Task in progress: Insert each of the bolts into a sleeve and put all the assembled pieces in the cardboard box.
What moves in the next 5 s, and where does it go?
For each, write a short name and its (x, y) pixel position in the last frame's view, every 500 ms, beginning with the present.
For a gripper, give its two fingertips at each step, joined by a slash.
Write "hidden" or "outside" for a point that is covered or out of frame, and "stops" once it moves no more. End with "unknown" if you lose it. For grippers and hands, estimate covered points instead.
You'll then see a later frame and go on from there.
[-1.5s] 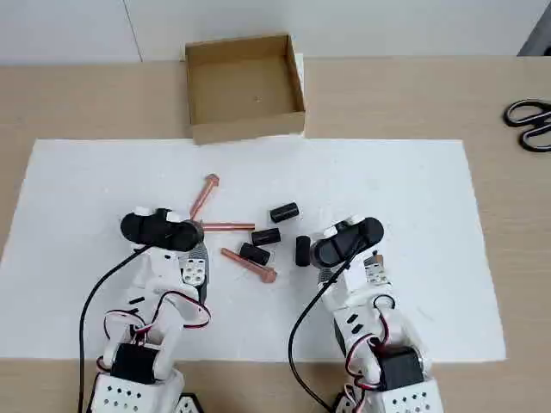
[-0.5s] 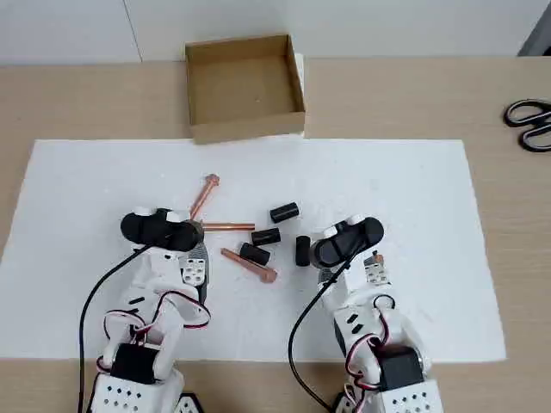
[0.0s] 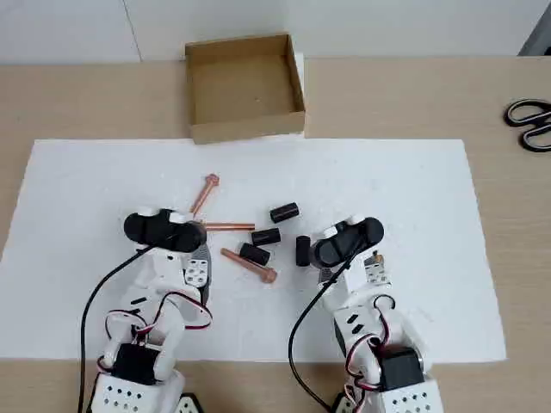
left gripper: (189, 231)/(196, 232) (195, 224)/(202, 225) (200, 216)/(207, 219) (197, 207)/(204, 209) (145, 195)/(152, 196) (112, 193)/(119, 192) (112, 196)/(119, 195) stops
right gripper: (322, 249)/(328, 245) (333, 243)/(340, 239) (345, 236)/(352, 233) (330, 227)/(337, 224) (315, 202)/(324, 200) (303, 193)/(316, 194) (285, 198)/(303, 205) (273, 202)/(294, 216) (271, 204)/(292, 222) (268, 206)/(290, 224) (267, 207)/(288, 225)

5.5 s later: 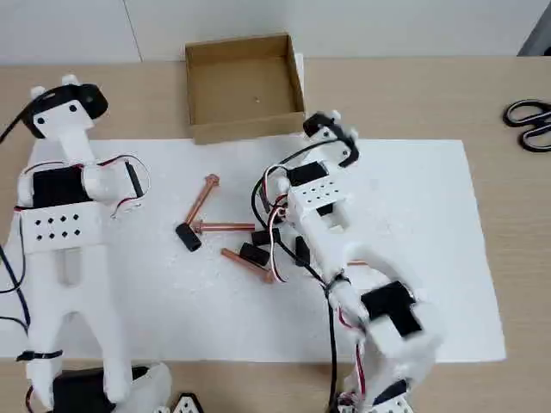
black sleeve: (284, 213) (284, 213) (286, 214) hidden hidden (387, 215) (458, 211) hidden hidden hidden hidden
left gripper: (112, 198)/(119, 196) (112, 198)/(119, 196) (112, 198)/(119, 196) (124, 198)/(131, 196) (171, 198)/(178, 197) (179, 196)/(185, 198) (232, 198)/(236, 203) (299, 209)/(301, 216) (331, 226)/(331, 237) (348, 235)/(348, 254) (352, 236)/(353, 258)
right gripper: (268, 207)/(288, 225) (276, 206)/(288, 223) (281, 206)/(290, 222) (290, 186)/(302, 199) (318, 206)/(334, 211) (378, 219)/(396, 222) (458, 219)/(476, 229) (488, 245)/(503, 257) (508, 261)/(521, 275) stops

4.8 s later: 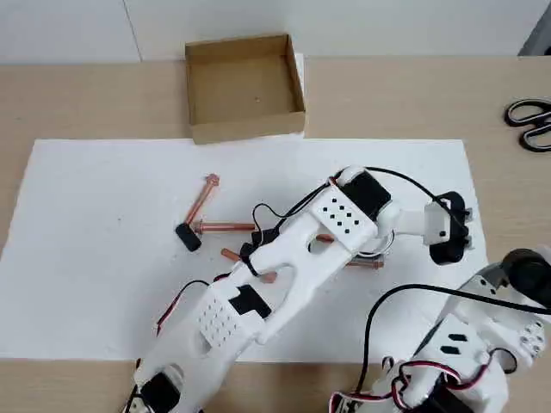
black sleeve: hidden hidden hidden hidden hidden hidden hidden (317, 221) (294, 232) (272, 244) (269, 240)
copper bolt: (347, 242) (347, 242) (347, 242) (347, 240) (344, 214) (292, 102) (217, 107) (178, 136) (199, 148) (220, 161) (230, 180)
copper bolt: (352, 262) (352, 262) (352, 273) (351, 277) (351, 278) (351, 278) hidden hidden hidden (351, 278) (351, 278)
left gripper: (355, 238)/(355, 261) (349, 233)/(350, 255) (348, 236)/(347, 258) (348, 236)/(347, 247) (344, 210)/(344, 219) (290, 97)/(297, 104) (213, 107)/(222, 109) (173, 138)/(184, 137) (192, 146)/(206, 146) (212, 155)/(227, 155) (222, 174)/(236, 174)
right gripper: (508, 262)/(521, 275) (508, 262)/(521, 275) (508, 262)/(521, 275) (508, 262)/(521, 275) (508, 262)/(521, 275) (496, 255)/(510, 268) (393, 238)/(409, 240) (309, 230)/(326, 224) (288, 240)/(304, 233) (266, 251)/(282, 242) (263, 247)/(278, 237)

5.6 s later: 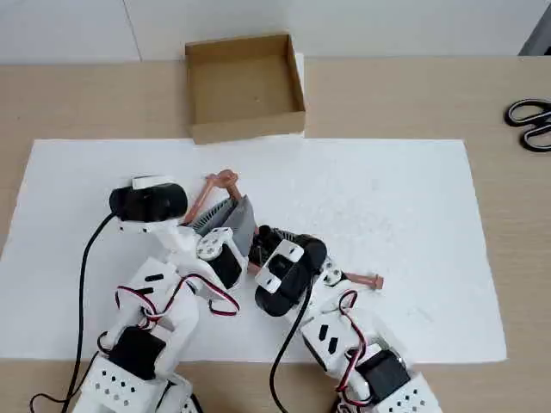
black sleeve: (266, 237) (267, 236) (273, 232) (279, 229) stops
copper bolt: (241, 202) (248, 203) (246, 194) (244, 185) (270, 203) (257, 188) (257, 188) (257, 188) (257, 188) (257, 194) (265, 200)
left gripper: (234, 198)/(246, 197) (241, 199)/(255, 198) (239, 189)/(253, 189) (237, 180)/(251, 180) (263, 198)/(276, 200) (249, 186)/(263, 188) (249, 185)/(263, 187) (250, 185)/(264, 187) (251, 186)/(265, 188) (251, 190)/(265, 192) (259, 196)/(272, 199)
right gripper: (259, 242)/(275, 231) (260, 241)/(276, 230) (265, 238)/(282, 227) (270, 235)/(288, 225) stops

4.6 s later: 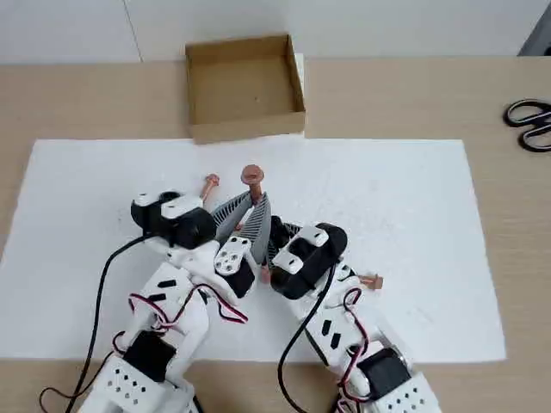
black sleeve: (277, 231) (279, 231) (275, 234) (275, 231) (302, 220) (328, 209) (350, 204) stops
copper bolt: (257, 196) (267, 200) (276, 209) (258, 268) (254, 269) (249, 270) stops
left gripper: (251, 192)/(264, 194) (261, 197)/(274, 200) (271, 208)/(282, 213) (251, 217)/(257, 219) (222, 200)/(230, 202) (194, 183)/(204, 185) (240, 251)/(250, 255) (250, 268)/(279, 281) (244, 256)/(273, 267) stops
right gripper: (269, 237)/(286, 226) (270, 237)/(288, 226) (268, 240)/(285, 229) (267, 237)/(284, 225) (293, 228)/(311, 218) (319, 219)/(337, 211) (340, 212)/(360, 206) stops

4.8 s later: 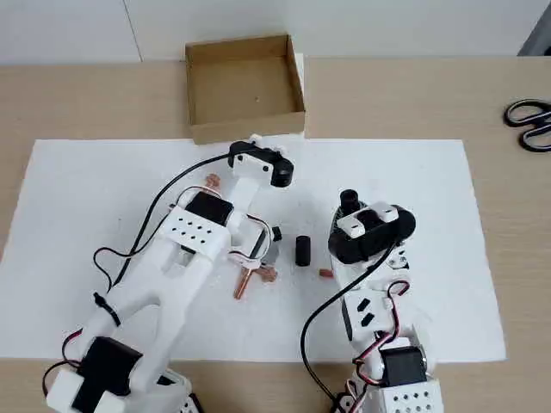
copper bolt: (249, 270) (249, 270) (246, 270) (243, 264) (247, 250) (247, 241) (247, 233) stops
black sleeve: (267, 236) (267, 236) (267, 236) (267, 236) hidden hidden hidden hidden hidden (265, 208) (265, 209)
copper bolt: (250, 265) (250, 265) (248, 267) (248, 266) (253, 259) (254, 256) stops
left gripper: (243, 256)/(269, 264) (243, 258)/(269, 267) (246, 261)/(269, 270) (253, 252)/(269, 260) (256, 231)/(270, 236) (256, 219)/(270, 223) (256, 208)/(270, 212) (255, 204)/(269, 207) (253, 200)/(267, 202) (241, 182)/(279, 187) (206, 176)/(241, 181)

